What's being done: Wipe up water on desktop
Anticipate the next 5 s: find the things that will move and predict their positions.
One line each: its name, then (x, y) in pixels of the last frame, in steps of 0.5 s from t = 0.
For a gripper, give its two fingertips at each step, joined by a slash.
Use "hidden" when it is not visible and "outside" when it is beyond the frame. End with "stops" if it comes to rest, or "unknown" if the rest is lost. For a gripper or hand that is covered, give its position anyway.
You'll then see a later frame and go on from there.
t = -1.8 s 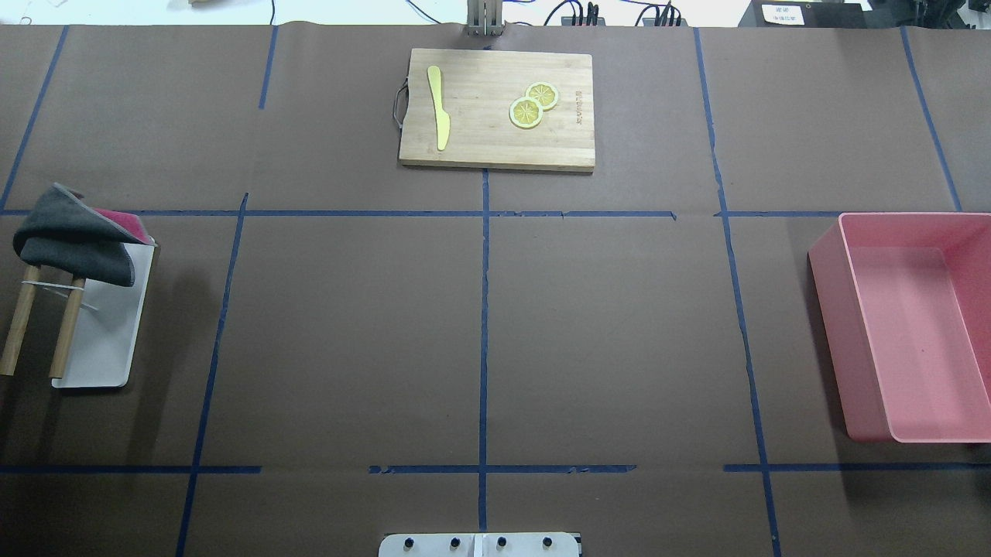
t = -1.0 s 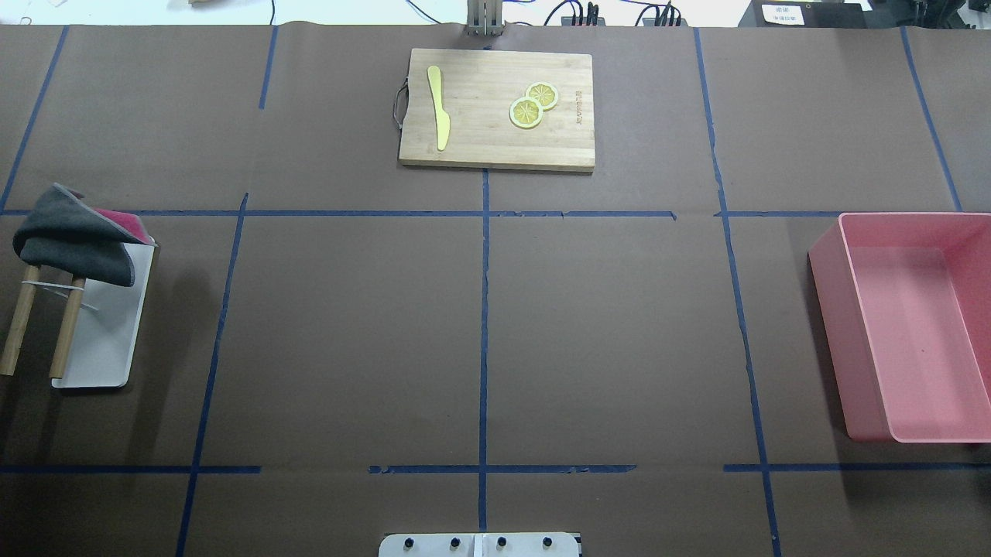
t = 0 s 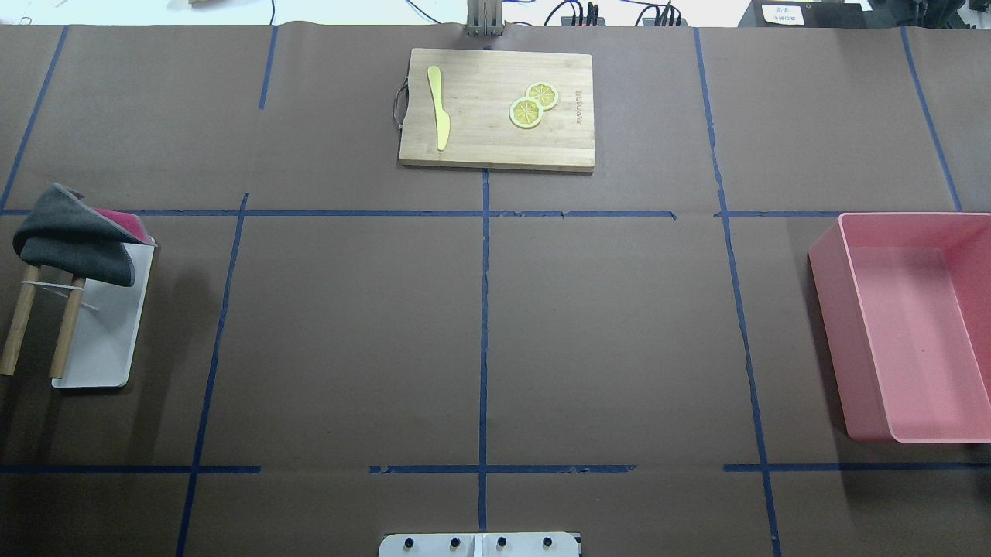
grey and pink cloth: (77, 238) (77, 238) (77, 238) (76, 237) (74, 236) (73, 235) (72, 241) (52, 204) (98, 134) (193, 134) (304, 169)
robot's left gripper: outside outside outside/(1, 213) outside/(36, 213) (6, 225)/(42, 217) (30, 220)/(37, 218) (35, 224)/(37, 223) (4, 180)/(6, 179) (39, 85)/(40, 84) (158, 100)/(160, 98) (281, 141)/(283, 140)
robot's right gripper: outside outside outside outside outside outside outside outside outside (958, 161)/outside (778, 139)/(822, 121)

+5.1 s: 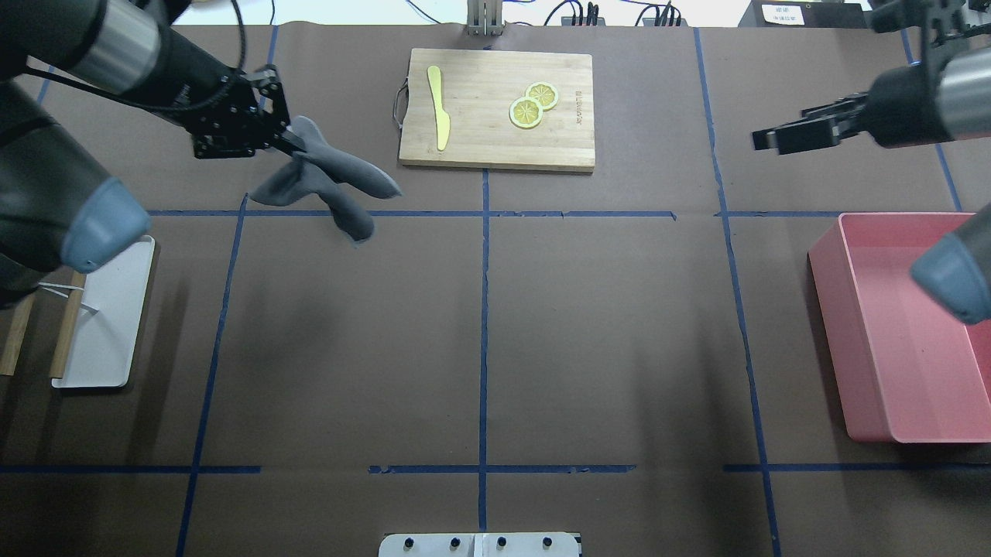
grey and pink cloth: (324, 176) (392, 205) (442, 240) (454, 248) (467, 256) (476, 262) (472, 260) (472, 260) (479, 267) (512, 295) (526, 310)
robot's left gripper: (301, 150)/(302, 148) (374, 177)/(375, 176) (428, 213)/(430, 212) (465, 228)/(466, 228) (477, 239)/(478, 238) (476, 239)/(478, 238) (475, 239)/(477, 238) (475, 239)/(477, 238) (465, 243)/(484, 235) (434, 242)/(493, 214) (370, 194)/(428, 159)
robot's right gripper: (747, 144)/(791, 124) (569, 211)/(615, 176) (520, 256)/(567, 218) (498, 286)/(545, 246) (495, 290)/(541, 251) (495, 288)/(536, 254) (509, 273)/(515, 268) (512, 271)/(513, 270) (511, 271)/(512, 270) (516, 269)/(516, 268) (546, 275)/(547, 274)

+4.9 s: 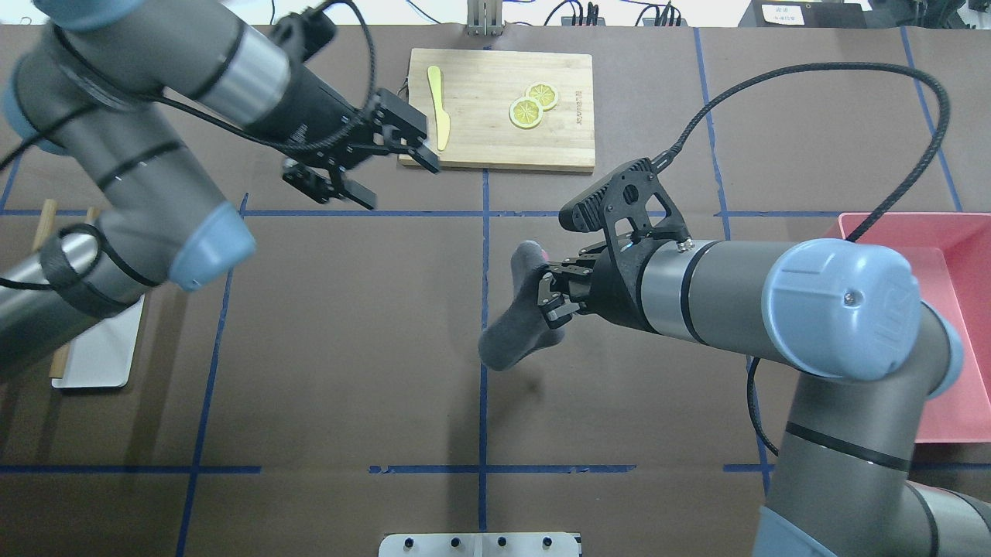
grey and pink cloth: (520, 313) (576, 284) (625, 268) (658, 279) (690, 290) (694, 304) (674, 316) (652, 331) (592, 370) (574, 370) (596, 341)
robot's left gripper: (382, 201)/(440, 168) (263, 101)/(316, 64) (152, 40)/(215, 36) (32, 65)/(109, 83) outside outside outside outside outside outside outside
robot's right gripper: (541, 274)/(542, 273) (599, 250)/(600, 250) (664, 220)/(665, 220) (717, 231)/(718, 230) (756, 248)/(758, 247) (723, 266)/(724, 266) (678, 299)/(679, 299) (601, 339)/(602, 339) (530, 387)/(531, 386) (520, 380)/(521, 379) (606, 296)/(607, 296)

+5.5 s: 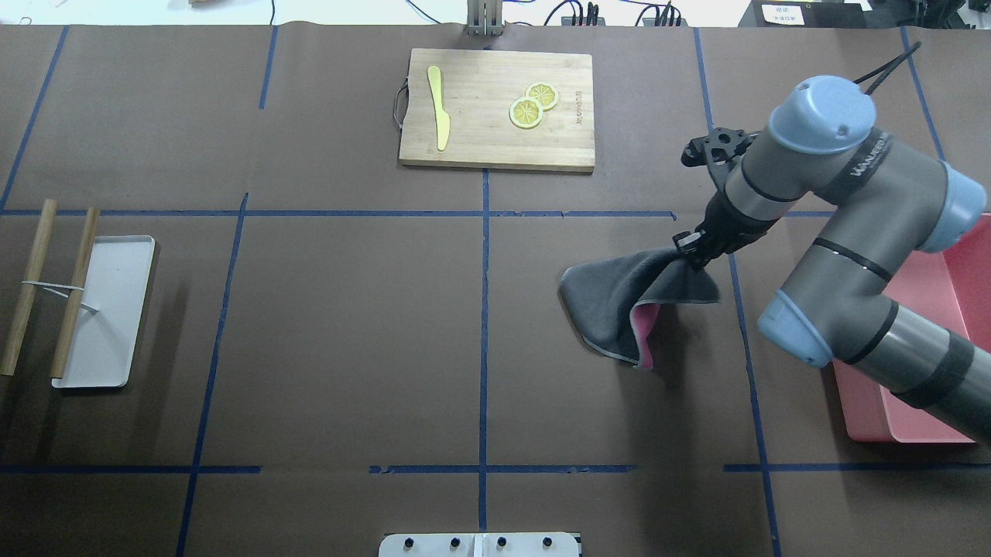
grey and pink cloth: (633, 302) (629, 310) (625, 319) (628, 325) (641, 327) (672, 312) (776, 228) (898, 206) (950, 288) (945, 288) (936, 306)
robot's right gripper: (692, 267)/(693, 267) (731, 257)/(732, 257) (684, 309)/(685, 309) (628, 390)/(629, 390) (622, 396)/(624, 395) (702, 294)/(703, 294) (835, 199)/(836, 199) (961, 177)/(962, 178) outside outside outside

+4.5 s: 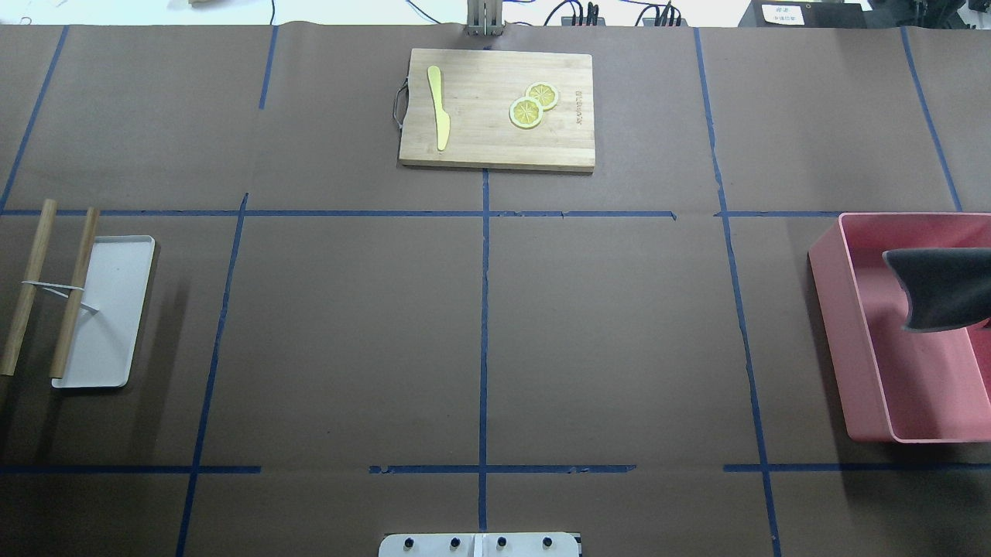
grey and pink cloth: (945, 288) (936, 306) (927, 325) (920, 340) stops

